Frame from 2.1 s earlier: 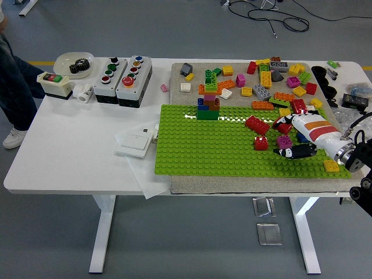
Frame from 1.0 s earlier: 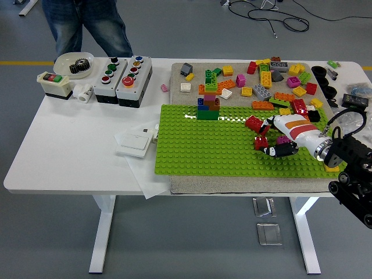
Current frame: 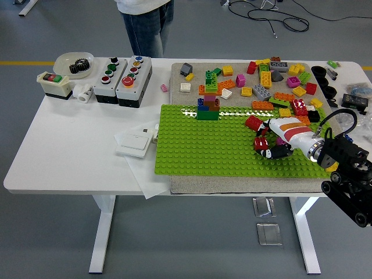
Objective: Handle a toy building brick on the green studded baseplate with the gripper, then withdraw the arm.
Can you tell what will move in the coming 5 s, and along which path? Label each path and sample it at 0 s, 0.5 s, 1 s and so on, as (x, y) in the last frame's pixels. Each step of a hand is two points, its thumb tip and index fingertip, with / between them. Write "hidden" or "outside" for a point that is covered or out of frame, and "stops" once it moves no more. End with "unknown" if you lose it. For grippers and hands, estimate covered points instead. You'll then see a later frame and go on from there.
white five-fingered robot hand: (256, 151)/(256, 137) (257, 151)/(257, 136) (256, 150)/(257, 134) (254, 148)/(255, 133) (253, 147)/(253, 133) (253, 149)/(252, 135) (255, 150)/(255, 137) (255, 148)/(255, 136) (256, 146)/(256, 136) (256, 144)/(256, 135) (253, 144)/(253, 137)
human hand on the left: outside outside outside outside (166, 38)/(161, 41) (153, 56)/(139, 60) (149, 60)/(137, 58) stops
human hand on the right: outside outside outside (267, 49)/(271, 49) (263, 44)/(266, 45) (262, 52)/(264, 57) outside outside outside outside outside

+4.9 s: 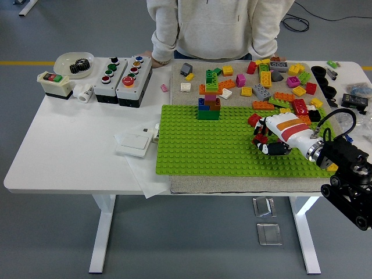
small red square brick: (260, 139) (253, 152) (250, 157) (249, 161) stops
white five-fingered robot hand: (255, 141)/(255, 134) (248, 154)/(247, 147) (245, 160)/(244, 153) (243, 164)/(241, 156) (244, 167)/(239, 153) (246, 168)/(237, 142) (251, 166)/(243, 137) (246, 168)/(241, 135) (249, 168)/(243, 136) stops

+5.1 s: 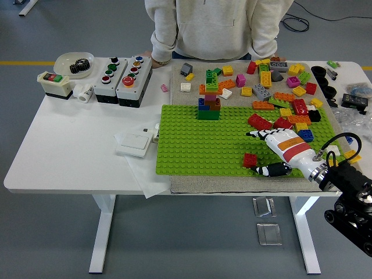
white five-fingered robot hand: (250, 167)/(246, 134) (250, 166)/(246, 133) (247, 166)/(243, 132) (247, 165)/(243, 130) (246, 165)/(242, 130) (240, 166)/(236, 135) (234, 173)/(235, 158) (232, 177)/(233, 161) (231, 180)/(232, 164) (234, 183)/(235, 167) (236, 182)/(236, 166)

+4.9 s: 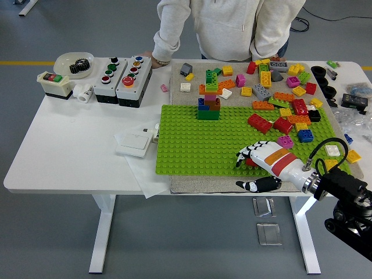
white five-fingered robot hand: (236, 183)/(237, 167) (234, 178)/(234, 160) (244, 167)/(245, 149) (246, 170)/(248, 154) (246, 176)/(248, 160) (247, 178)/(249, 163) (246, 176)/(248, 162) (244, 178)/(245, 163) stops

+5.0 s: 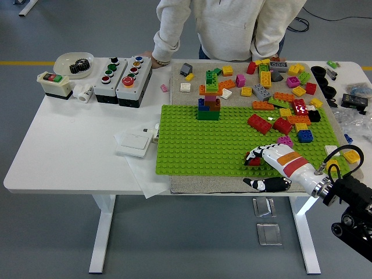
white five-fingered robot hand: (243, 180)/(245, 165) (243, 179)/(244, 164) (244, 166)/(247, 151) (261, 138)/(266, 118) (257, 131)/(266, 105) (249, 130)/(258, 109) (246, 129)/(255, 112) (247, 131)/(256, 114) (251, 134)/(260, 117) (249, 133)/(257, 118) (251, 131)/(258, 117)
human hand on the left: (150, 60)/(138, 58) (150, 60)/(138, 58) (150, 60)/(138, 58) (150, 60)/(138, 58) (150, 60)/(138, 58) (150, 60)/(138, 58) (150, 60)/(138, 58) (150, 60)/(138, 58) (150, 60)/(138, 58) (150, 60)/(138, 58) (147, 49)/(141, 49)
human hand on the right: outside outside outside outside outside (279, 38)/(290, 44) (249, 84)/(257, 96) (231, 99)/(251, 116) (227, 102)/(251, 118) (232, 98)/(245, 110) (299, 96)/(303, 102)

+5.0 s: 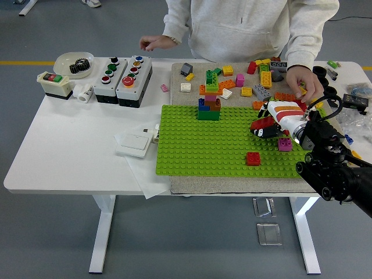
white five-fingered robot hand: (251, 131)/(258, 117) (251, 127)/(257, 113) (251, 125)/(258, 111) (251, 126)/(258, 111) (251, 128)/(256, 113) (248, 130)/(253, 115) (249, 134)/(254, 119) (250, 134)/(255, 120) (252, 134)/(257, 121) (248, 134)/(253, 123) (246, 134)/(252, 124)
human hand on the left: (147, 49)/(141, 49) (255, 121)/(246, 124) (253, 118)/(247, 123) (254, 121)/(250, 126) (232, 107)/(228, 110) (175, 70)/(172, 71) (162, 58)/(155, 56) (167, 63)/(156, 58) stops
human hand on the right: (299, 96)/(303, 102) (282, 99)/(302, 109) (281, 99)/(302, 110) (279, 99)/(302, 111) (279, 100)/(302, 112) (279, 101)/(300, 113) (290, 89)/(300, 102) (301, 54)/(307, 59) (302, 59)/(312, 58) (302, 62)/(313, 60) (303, 62)/(313, 60)

